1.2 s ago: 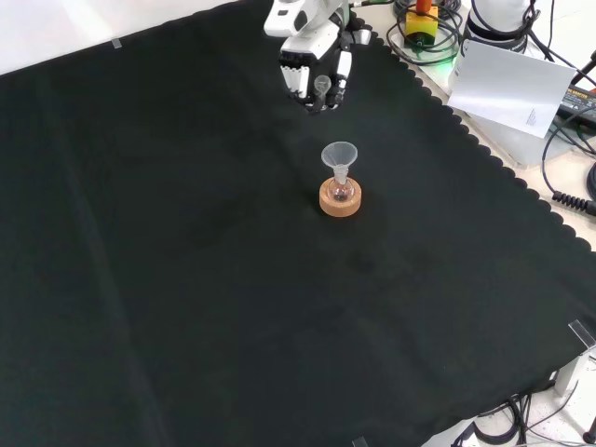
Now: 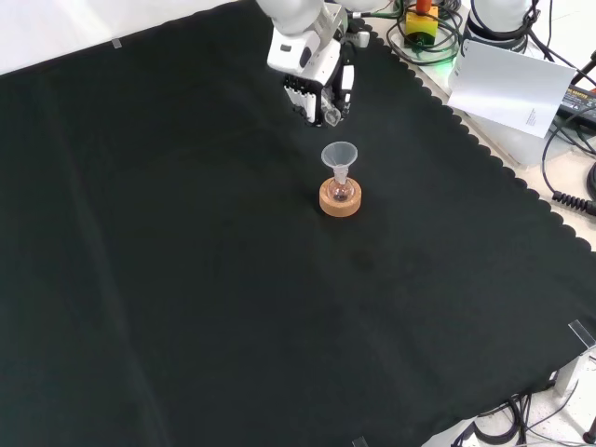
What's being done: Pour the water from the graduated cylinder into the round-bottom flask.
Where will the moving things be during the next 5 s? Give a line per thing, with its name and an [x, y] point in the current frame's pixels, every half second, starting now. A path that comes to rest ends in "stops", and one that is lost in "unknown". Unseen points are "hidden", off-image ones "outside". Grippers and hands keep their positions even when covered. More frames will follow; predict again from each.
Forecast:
clear graduated cylinder: [326, 103] [329, 106] [330, 107] [330, 108] [331, 110] [332, 113] [332, 115] [331, 112] [329, 110] stops

